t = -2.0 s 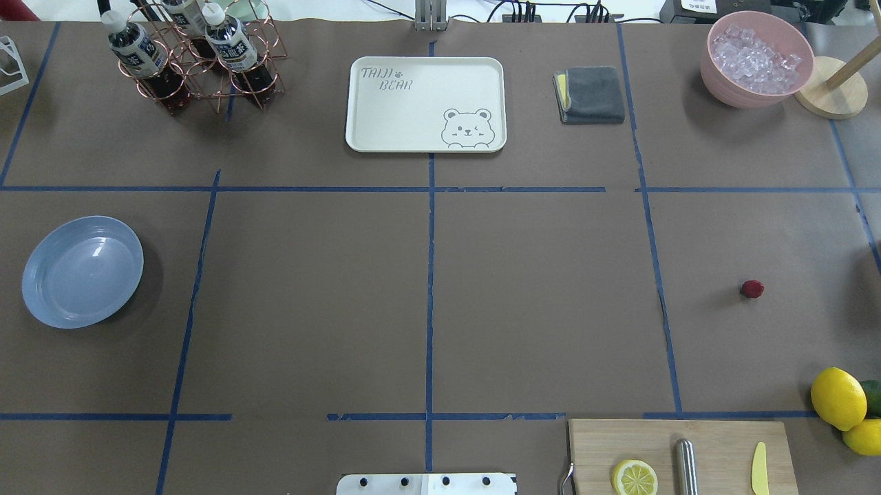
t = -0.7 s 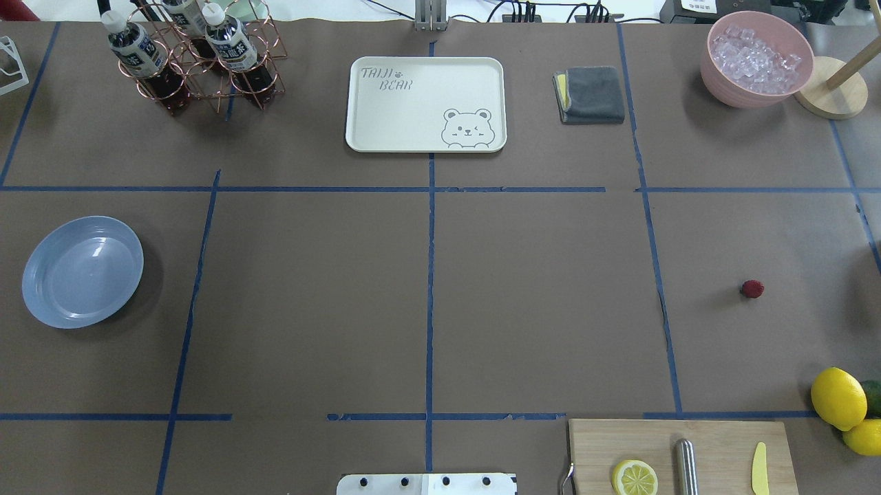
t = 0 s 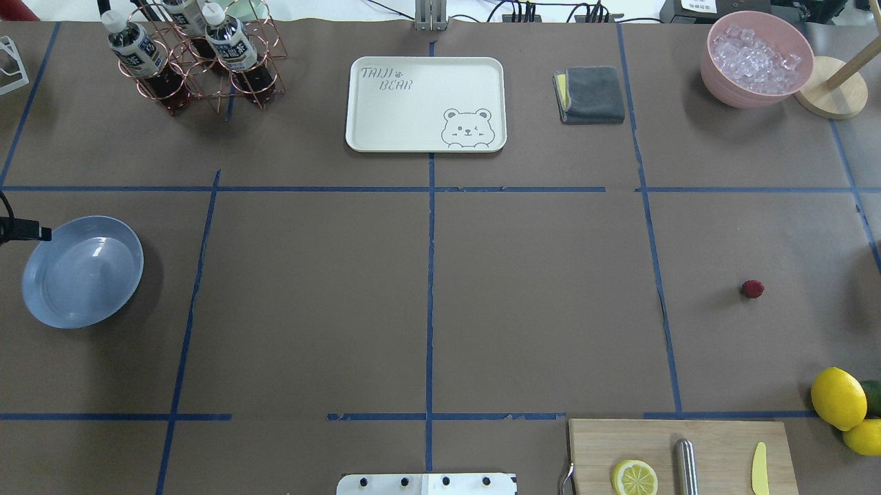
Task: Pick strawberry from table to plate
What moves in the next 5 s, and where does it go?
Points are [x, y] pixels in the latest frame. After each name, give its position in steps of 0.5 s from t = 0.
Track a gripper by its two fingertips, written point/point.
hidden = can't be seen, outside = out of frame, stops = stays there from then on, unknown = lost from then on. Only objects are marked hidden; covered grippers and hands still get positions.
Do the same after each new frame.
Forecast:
blue plate: [83, 272] [83, 272] [83, 272] [90, 274] [105, 277] [156, 214] [207, 165] [336, 205] [407, 259] [417, 276] [417, 276]
robot's left gripper: outside/[43, 231] [10, 247]/[55, 244] [16, 263]/[59, 262] [28, 270]/[43, 269] [41, 269]/[45, 269] [69, 220]/[72, 219] [192, 178]/[195, 177] [316, 234]/[319, 233] [353, 274]/[356, 273] [350, 283]/[370, 275] [305, 247]/[356, 228]

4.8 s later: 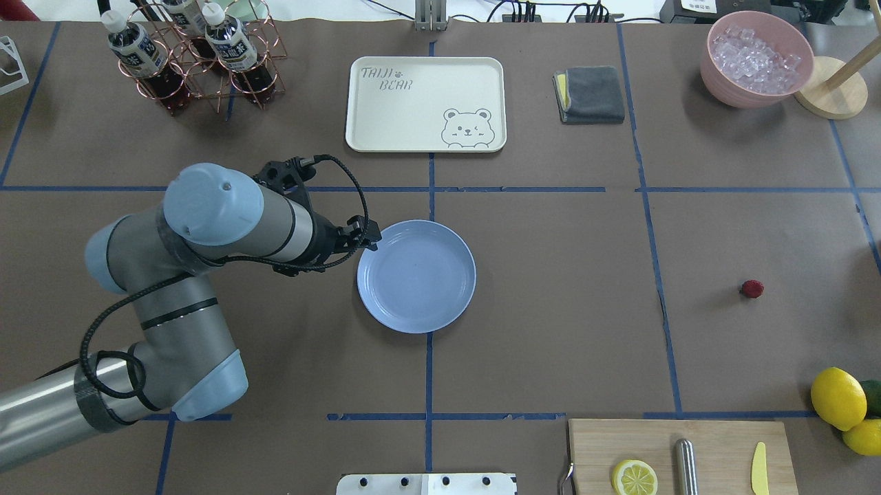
robot's left gripper: [326, 265]/[369, 248] [275, 208]/[328, 187] [214, 149]/[272, 132] stops
robot's right gripper: outside [870, 183]/outside [789, 223]/[842, 225] [748, 251]/[798, 249] [720, 257]/[767, 254] [714, 264]/[761, 262] [720, 270]/[762, 268] [724, 271]/[754, 269] [724, 271]/[750, 270] [724, 272]/[751, 271] [726, 269]/[741, 269]

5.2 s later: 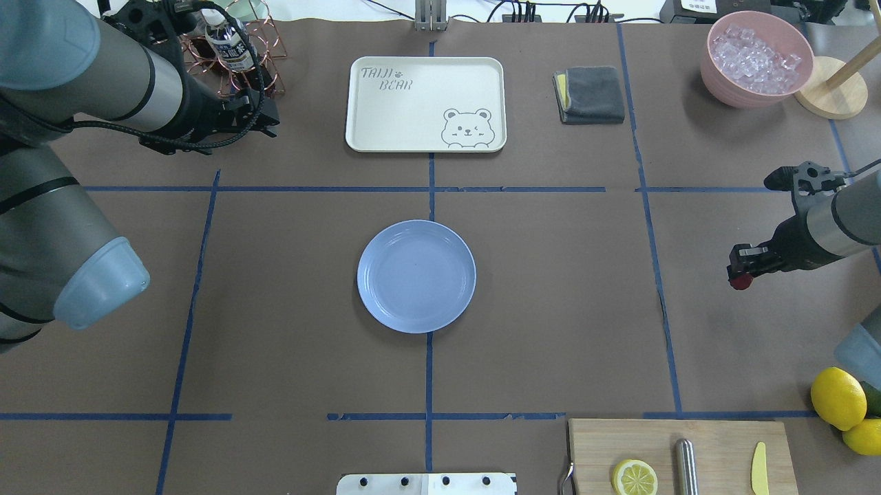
red strawberry: [741, 279] [674, 228] [553, 217] [460, 233] [434, 248] [414, 261] stops
robot's left gripper: [209, 145]/[268, 130] [207, 145]/[266, 130] [190, 131]/[251, 123] [132, 110]/[195, 114] [70, 84]/[135, 97] [68, 87]/[133, 99] [69, 88]/[133, 100] [68, 89]/[133, 101] [55, 82]/[119, 95] outside/[44, 76] outside
robot's right gripper: [721, 262]/[737, 262] [670, 203]/[689, 205] [535, 196]/[554, 200] [425, 217]/[443, 221] [406, 235]/[423, 238] [405, 247]/[421, 249] [406, 250]/[422, 253] [389, 237]/[430, 246] [469, 185]/[530, 193] [618, 140]/[680, 136] [770, 142]/[825, 129]

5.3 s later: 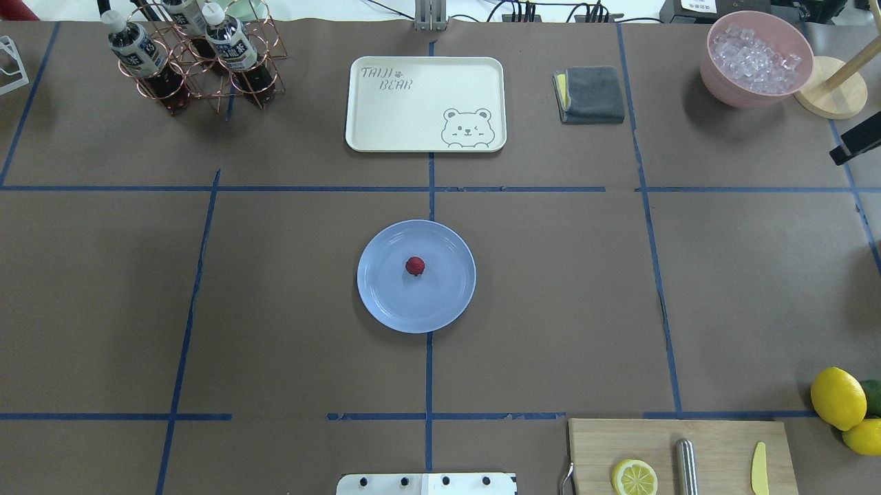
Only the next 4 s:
robot's right gripper: [837, 155]/outside [857, 145]/outside [877, 156]/outside outside outside outside outside stops

